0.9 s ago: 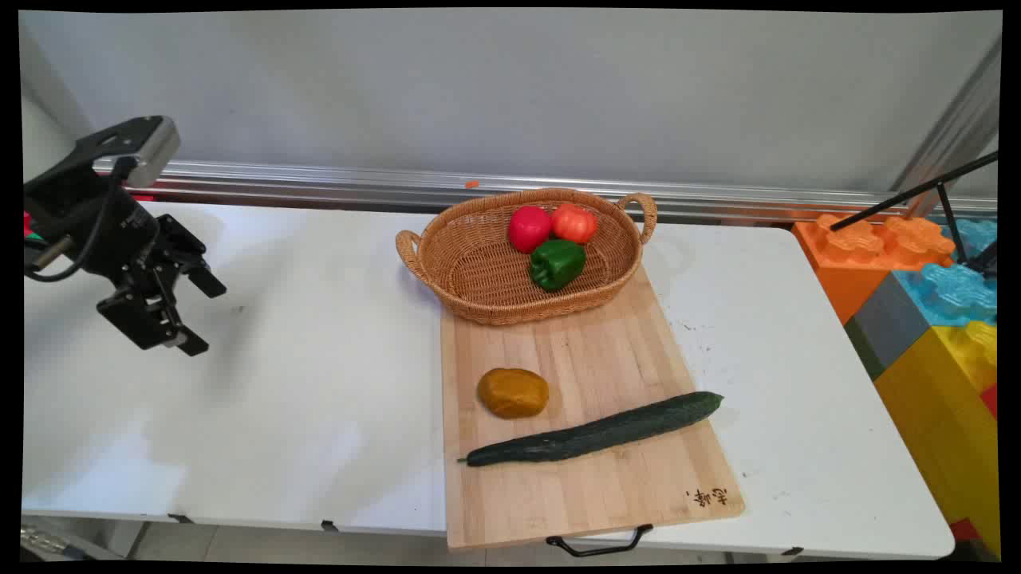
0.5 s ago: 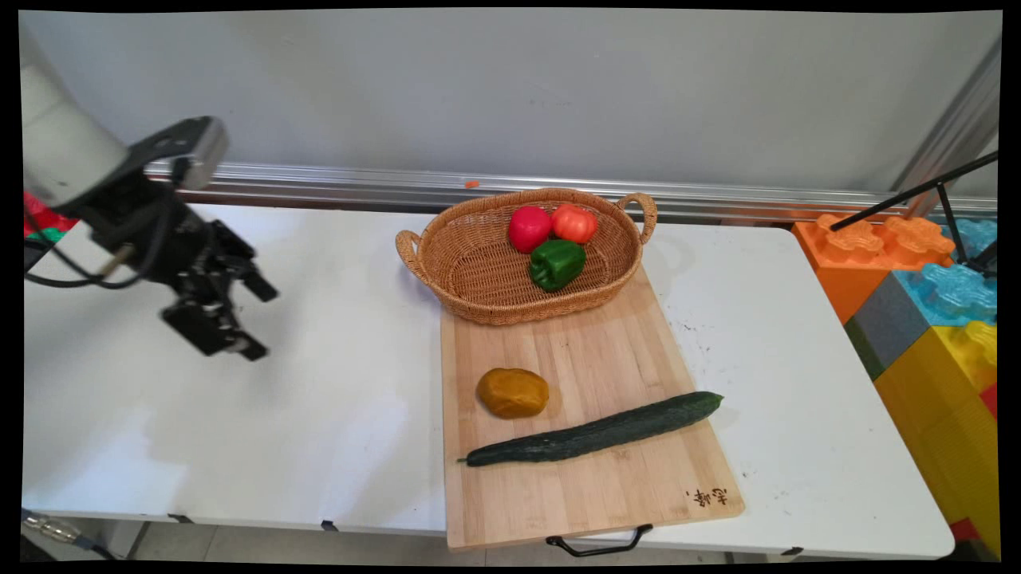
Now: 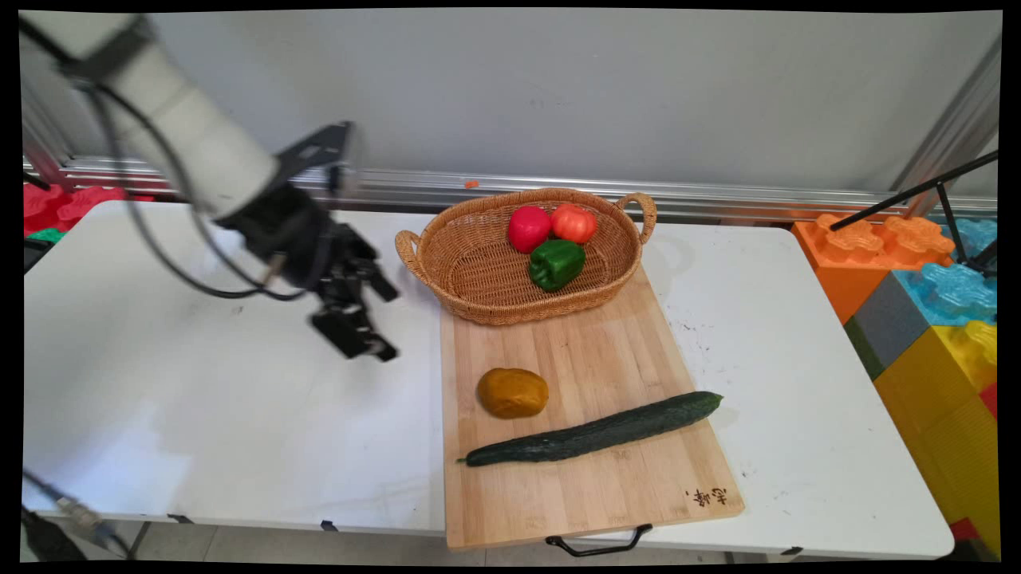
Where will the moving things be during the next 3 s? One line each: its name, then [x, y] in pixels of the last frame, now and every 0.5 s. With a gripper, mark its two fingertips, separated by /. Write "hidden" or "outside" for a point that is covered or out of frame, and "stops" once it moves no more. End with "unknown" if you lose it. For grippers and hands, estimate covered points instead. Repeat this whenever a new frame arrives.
yellow-brown potato: [512, 392] [512, 392] [515, 385] [517, 377] [520, 370] [535, 280] [490, 231]
robot gripper: [392, 356]/[396, 295] [475, 378]/[476, 317] [496, 384]/[497, 330] [513, 389]/[512, 341] [530, 394]/[528, 352] [546, 302]/[542, 263] [509, 244]/[507, 215]

